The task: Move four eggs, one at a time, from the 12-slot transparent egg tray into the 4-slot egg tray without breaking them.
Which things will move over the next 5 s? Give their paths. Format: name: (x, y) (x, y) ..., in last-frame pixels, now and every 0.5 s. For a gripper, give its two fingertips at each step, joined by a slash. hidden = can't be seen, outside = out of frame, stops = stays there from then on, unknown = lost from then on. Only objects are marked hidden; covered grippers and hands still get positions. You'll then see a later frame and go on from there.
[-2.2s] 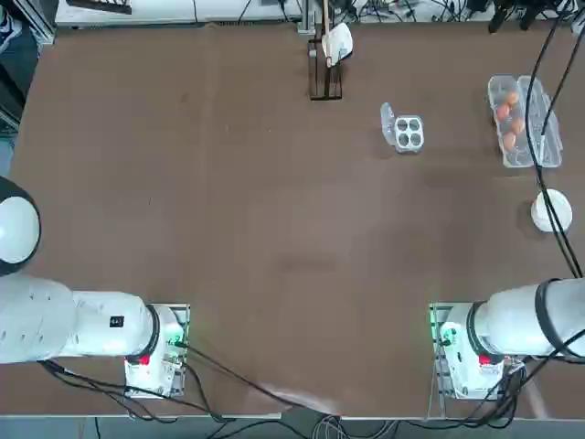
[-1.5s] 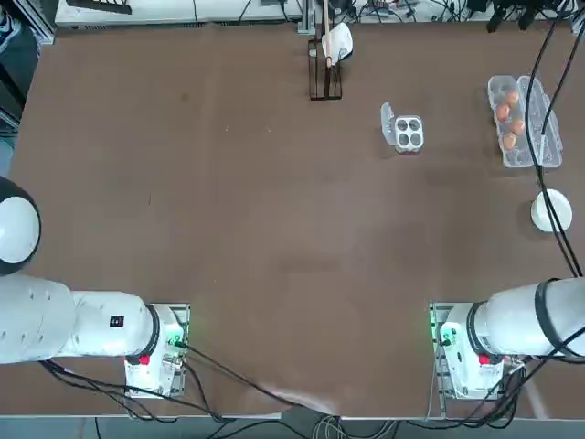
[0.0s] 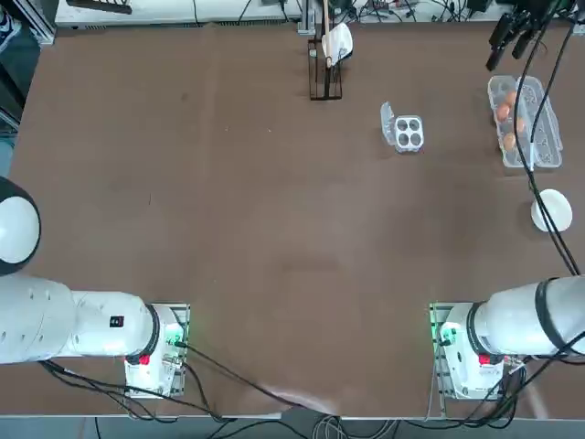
right gripper: (490, 69)/(516, 57) (499, 82)/(518, 65) (509, 96)/(519, 73) (518, 110)/(521, 81) (518, 118)/(519, 89) (515, 134)/(514, 106) (515, 141)/(511, 114) (516, 146)/(513, 120) (514, 149)/(510, 124) (513, 151)/(508, 128) (512, 150)/(508, 130)

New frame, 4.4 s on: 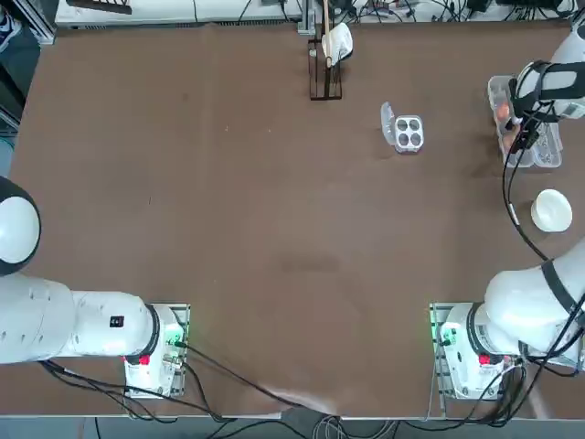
brown egg: (509, 141) (510, 140) (510, 140) (508, 132) (505, 122) (503, 112) (477, 115) (443, 123) (409, 130) (407, 132) (405, 134)
right gripper: (513, 151)/(508, 127) (512, 151)/(508, 129) (511, 150)/(507, 131) (507, 141)/(506, 124) (502, 128)/(505, 114) (498, 116)/(503, 103) (471, 119)/(478, 107) (437, 127)/(445, 116) (403, 135)/(412, 124) (401, 136)/(410, 126) (399, 138)/(409, 127)

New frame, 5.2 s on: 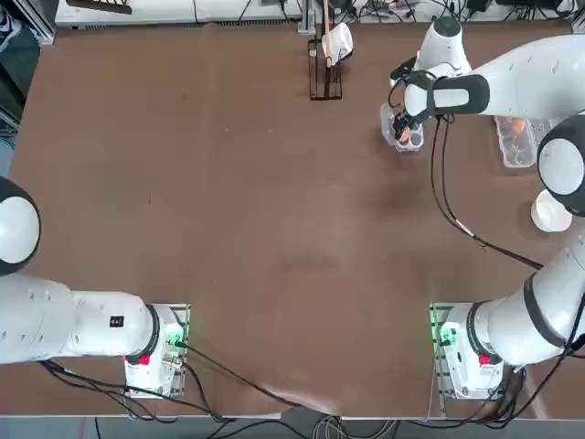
right gripper: (398, 138)/(408, 128) (398, 134)/(411, 121) (429, 121)/(442, 106) (470, 105)/(483, 88) (493, 110)/(495, 84) (500, 113)/(499, 87) (505, 116)/(502, 91) (505, 122)/(501, 97) (503, 124)/(499, 102) (503, 123)/(499, 104) (507, 121)/(503, 102)

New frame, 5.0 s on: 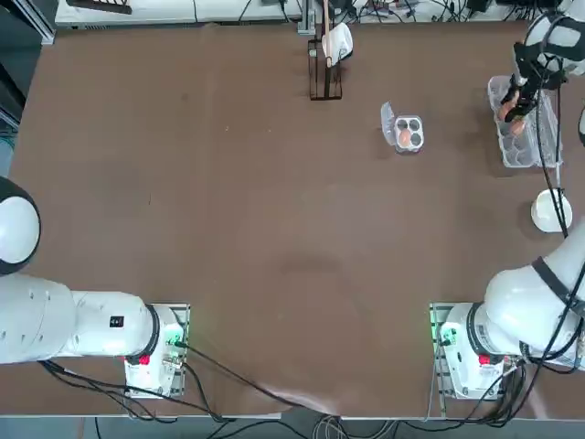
pinkish-brown egg: (505, 111) (516, 85) (505, 89) (470, 93) (438, 97) (417, 100) (407, 108) (405, 117) stops
right gripper: (507, 121)/(503, 102) (517, 95)/(515, 76) (502, 98)/(506, 80) (464, 100)/(474, 87) (431, 102)/(445, 92) (409, 103)/(424, 96) (400, 111)/(415, 104) (398, 120)/(413, 113) (399, 123)/(414, 114) stops

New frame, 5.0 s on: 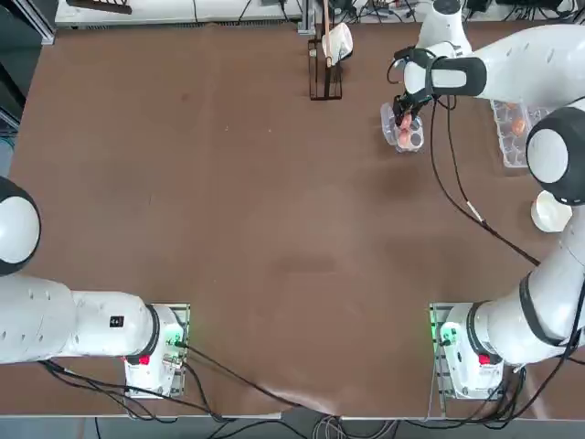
right gripper: (398, 124)/(413, 116) (399, 126)/(414, 118) (397, 126)/(418, 117) (409, 115)/(430, 107) (449, 110)/(464, 96) (492, 112)/(499, 90) (521, 121)/(520, 94) (520, 128)/(518, 102) (520, 135)/(516, 110) (519, 139)/(516, 115) (520, 138)/(516, 116)

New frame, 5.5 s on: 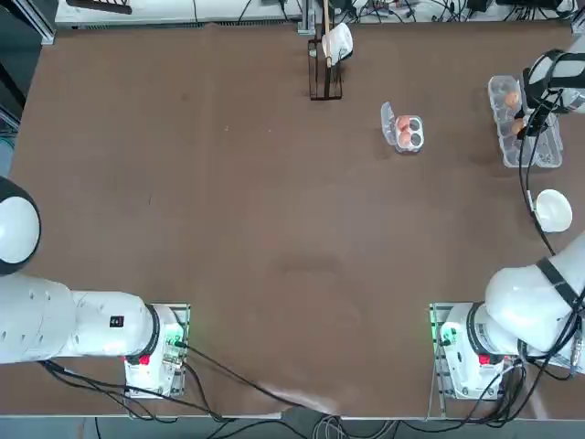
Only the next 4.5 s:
brown egg: (517, 126) (519, 124) (521, 110) (517, 91) (485, 94) (446, 107) (428, 119) (419, 128) (418, 133) (418, 136)
right gripper: (520, 138)/(516, 117) (523, 134)/(518, 114) (525, 120)/(520, 101) (520, 103)/(516, 82) (486, 103)/(488, 86) (443, 115)/(450, 101) (426, 126)/(432, 113) (416, 134)/(423, 122) (415, 140)/(422, 127) (415, 143)/(421, 130)

